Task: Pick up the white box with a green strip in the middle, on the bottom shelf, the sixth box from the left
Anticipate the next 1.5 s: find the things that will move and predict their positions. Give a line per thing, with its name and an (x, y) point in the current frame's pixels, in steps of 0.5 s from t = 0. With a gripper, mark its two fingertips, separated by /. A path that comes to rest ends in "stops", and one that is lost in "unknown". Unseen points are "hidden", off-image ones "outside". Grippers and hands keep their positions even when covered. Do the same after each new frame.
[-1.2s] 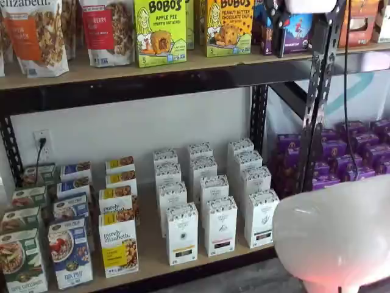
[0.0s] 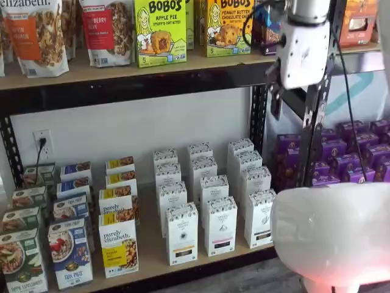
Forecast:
gripper: (277, 113)/(309, 106) (272, 157)/(300, 148) (272, 177)/(298, 168) (273, 200)/(297, 192)

